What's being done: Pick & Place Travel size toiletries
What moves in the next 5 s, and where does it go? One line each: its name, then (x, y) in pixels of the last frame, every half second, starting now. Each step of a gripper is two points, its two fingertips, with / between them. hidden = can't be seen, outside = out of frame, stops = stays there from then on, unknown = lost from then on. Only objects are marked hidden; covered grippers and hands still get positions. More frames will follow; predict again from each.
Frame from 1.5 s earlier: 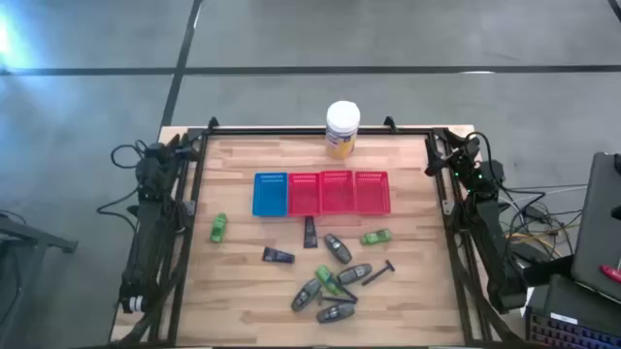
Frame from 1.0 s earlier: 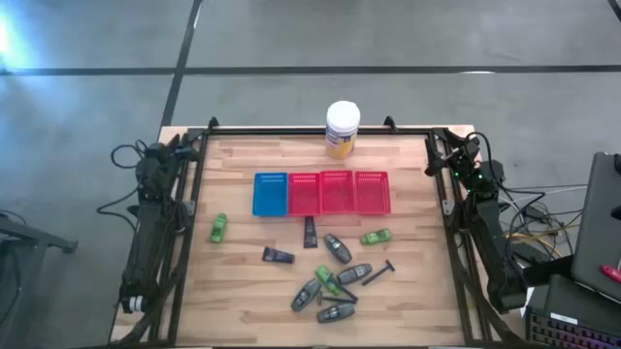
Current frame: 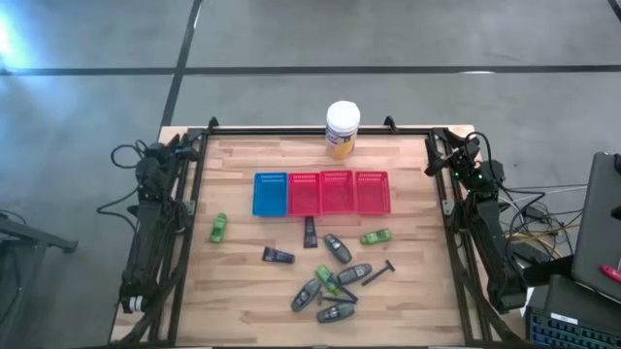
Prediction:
robot's right gripper: (425, 140)/(441, 130) (425, 139)/(441, 130) (439, 128)/(435, 134) (415, 138)/(411, 140) (391, 225)/(401, 217) (391, 246)/(397, 231) (397, 260)/(396, 240) (388, 251)/(383, 229) (385, 251)/(379, 230) (382, 248)/(375, 227) (380, 244)/(376, 231)

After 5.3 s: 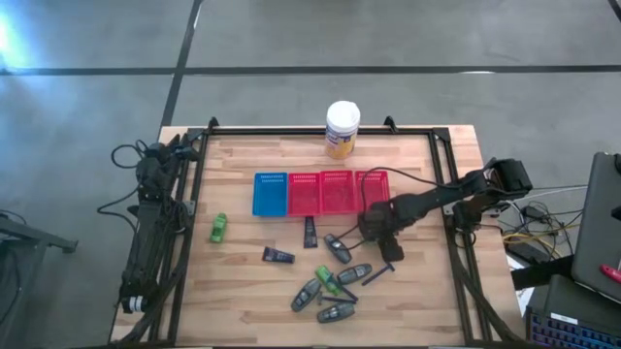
robot's right gripper: (380, 245)/(378, 236) (377, 244)/(378, 236) (364, 194)/(373, 194) (359, 197)/(367, 197) (357, 195)/(366, 197) (360, 196)/(373, 197) (359, 212)/(373, 199) (380, 257)/(378, 238) (387, 283)/(382, 267) (386, 281)/(383, 268) (389, 275)/(387, 268)

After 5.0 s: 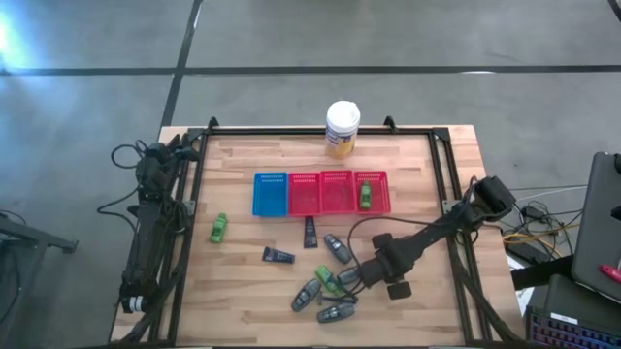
dark disposable razor: hidden (364, 277) (333, 250) hidden hidden hidden (348, 210) (344, 202) stops
robot's left gripper: (180, 136)/(187, 135) (180, 136)/(188, 135) (180, 136)/(187, 135) (193, 138)/(195, 135) (201, 132)/(201, 130) (242, 131)/(244, 136) (284, 179)/(284, 189) (312, 186)/(309, 195) (331, 187)/(329, 196) (340, 193)/(336, 202) (343, 193)/(340, 202)
robot's right gripper: (389, 275)/(387, 268) (384, 272)/(384, 270) (376, 253)/(376, 251) (360, 238)/(361, 236) (356, 232)/(357, 231) (356, 225)/(357, 223) (356, 223)/(357, 221) (351, 212)/(352, 211) stops

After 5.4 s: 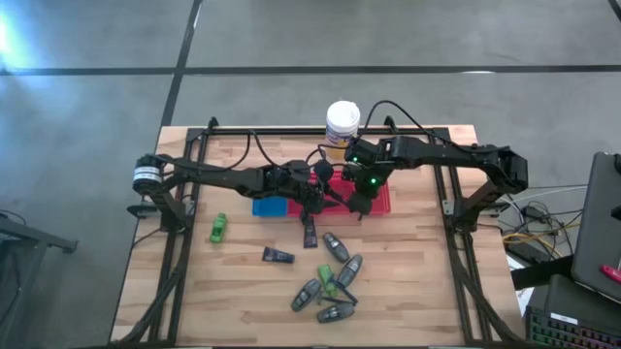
dark disposable razor: (343, 201) (343, 202) (339, 203) (335, 190) (319, 184) (287, 183) (270, 183) (269, 185) (266, 189) (264, 195) (266, 198)
robot's left gripper: (343, 198)/(340, 204) (342, 200)/(341, 203) (335, 196)/(334, 198) (326, 187)/(326, 189) (312, 186)/(314, 188) (279, 180)/(281, 182) (262, 191)/(264, 191) (267, 191)/(269, 191) (264, 195)/(266, 194) stops
robot's right gripper: (351, 213)/(351, 211) (351, 214)/(352, 212) (348, 210)/(352, 204) (364, 170)/(378, 160) (372, 165)/(388, 155) stops

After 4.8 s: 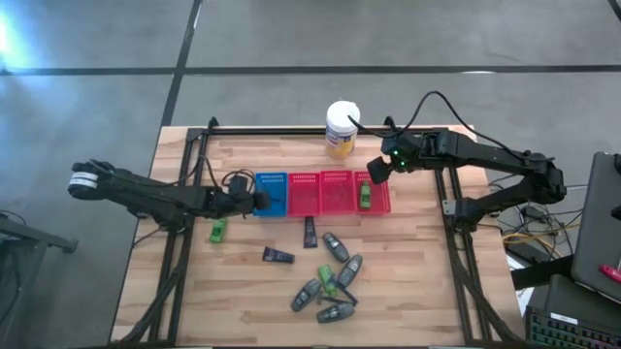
robot's left gripper: (266, 198)/(270, 197) (266, 195)/(268, 195) (272, 180)/(273, 182) (274, 182)/(274, 184) (276, 191)/(276, 194) (275, 185)/(274, 193) (277, 197)/(276, 206) (272, 196)/(271, 206) (274, 196)/(274, 206) (272, 202)/(268, 212) (255, 217)/(251, 227)
robot's right gripper: (374, 166)/(390, 158) (374, 167)/(391, 158) (377, 172)/(393, 163) (376, 172)/(394, 163) (376, 172)/(394, 163) (377, 172)/(394, 163) (376, 173)/(394, 162) (377, 172)/(394, 163) (376, 172)/(394, 162) (375, 183)/(391, 172) (380, 223)/(395, 210)

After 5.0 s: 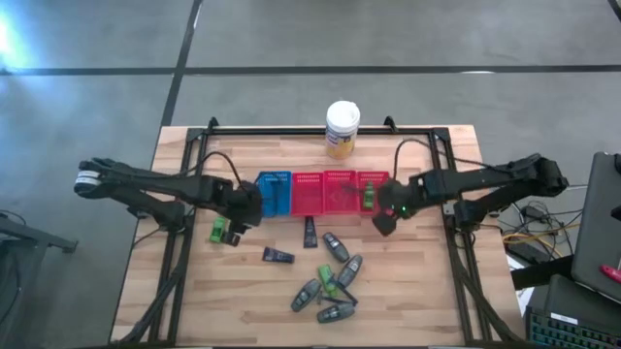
robot's left gripper: (255, 217)/(251, 227) (219, 216)/(224, 225) (214, 217)/(223, 222) (210, 221)/(219, 225) (219, 222)/(228, 226) (212, 218)/(226, 225) (206, 220)/(221, 227) (214, 224)/(228, 230) (221, 224)/(229, 231) (261, 203)/(264, 213) (287, 183)/(289, 195)
robot's right gripper: (380, 223)/(395, 210) (381, 231)/(398, 220) (383, 232)/(398, 220) (382, 230)/(398, 218) (380, 229)/(396, 217) (380, 227)/(396, 216) (380, 228)/(397, 216) (380, 228)/(395, 216) (379, 228)/(395, 217) (351, 225)/(364, 218) (330, 208)/(343, 205)

